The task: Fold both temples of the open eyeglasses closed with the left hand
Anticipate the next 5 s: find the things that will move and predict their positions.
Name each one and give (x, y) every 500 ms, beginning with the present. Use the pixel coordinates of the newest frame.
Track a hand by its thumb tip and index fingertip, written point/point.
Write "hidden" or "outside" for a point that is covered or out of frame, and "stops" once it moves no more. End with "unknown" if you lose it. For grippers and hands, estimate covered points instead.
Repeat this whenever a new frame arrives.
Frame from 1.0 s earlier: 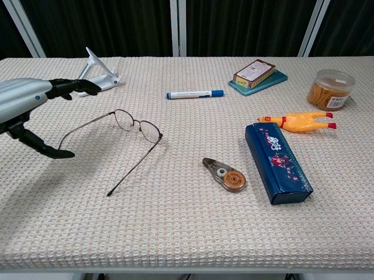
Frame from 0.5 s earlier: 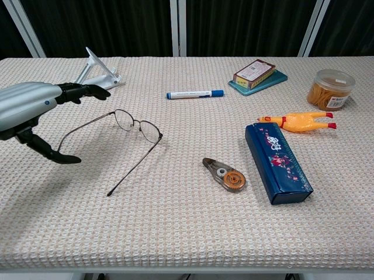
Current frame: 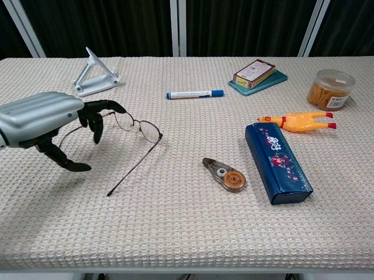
thin-framed eyeglasses: (120, 139) (120, 139) (115, 136) (129, 113) (130, 111) (133, 109) (135, 108) (136, 107) (141, 112) (145, 116) (146, 117)
left robot hand: (91, 169)/(126, 112) (102, 167)/(133, 127) (106, 156)/(134, 125) (112, 148)/(140, 120) (109, 143)/(137, 114) (61, 131)/(88, 97) (57, 116)/(78, 78) (83, 110)/(106, 69) (104, 122)/(131, 83) (105, 125)/(134, 85) (72, 101)/(97, 52)

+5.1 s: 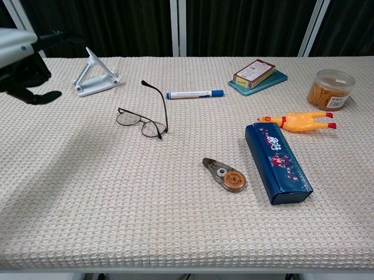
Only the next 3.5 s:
thin-framed eyeglasses: (146, 117) (146, 117) (146, 117) (144, 117) (140, 118) (137, 122) stops
left robot hand: (61, 93)/(85, 41) (110, 124)/(145, 64) (146, 153)/(185, 102) (140, 144)/(170, 96) (125, 147)/(152, 101) (117, 146)/(142, 109) (116, 142)/(140, 113) (80, 104)/(95, 48)

